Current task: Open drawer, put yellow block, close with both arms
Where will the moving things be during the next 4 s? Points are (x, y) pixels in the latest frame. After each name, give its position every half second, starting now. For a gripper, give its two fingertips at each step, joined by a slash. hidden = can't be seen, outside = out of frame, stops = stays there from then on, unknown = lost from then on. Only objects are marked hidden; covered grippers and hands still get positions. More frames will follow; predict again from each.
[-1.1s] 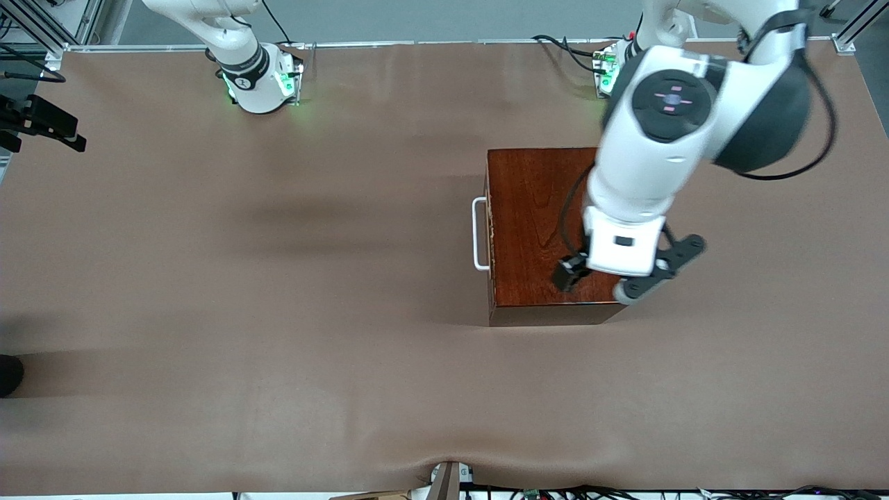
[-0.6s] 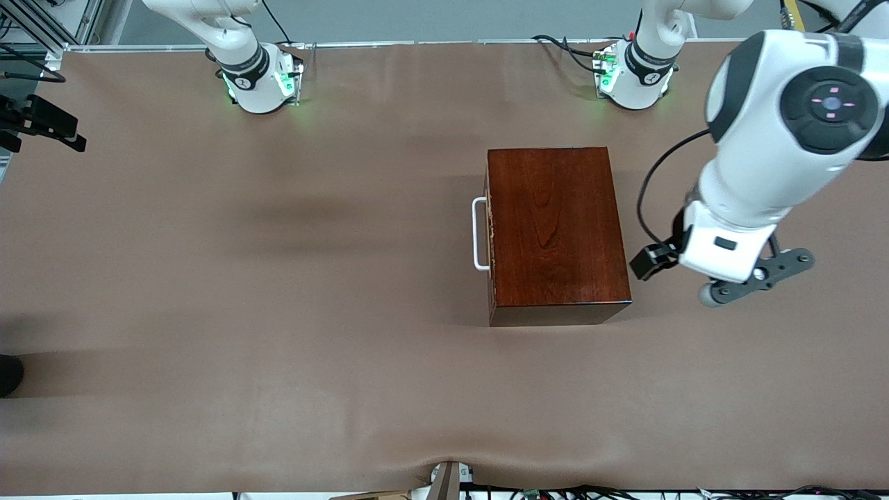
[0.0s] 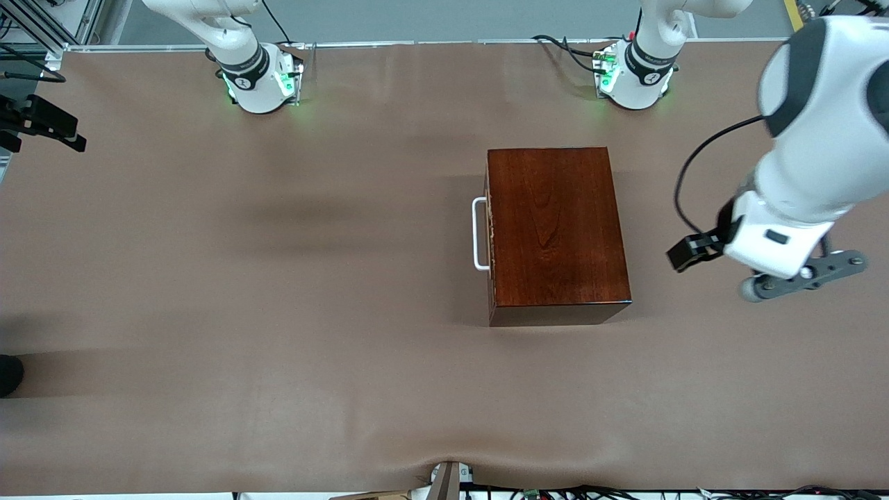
robot's left gripper: (681, 267)/(736, 250) (744, 252)/(804, 243) (764, 242)/(825, 235) (770, 214)/(830, 207) (770, 191)/(831, 185) (752, 169)/(811, 165) (748, 155)/(808, 152) (753, 144)/(815, 141) (754, 134)/(816, 131)

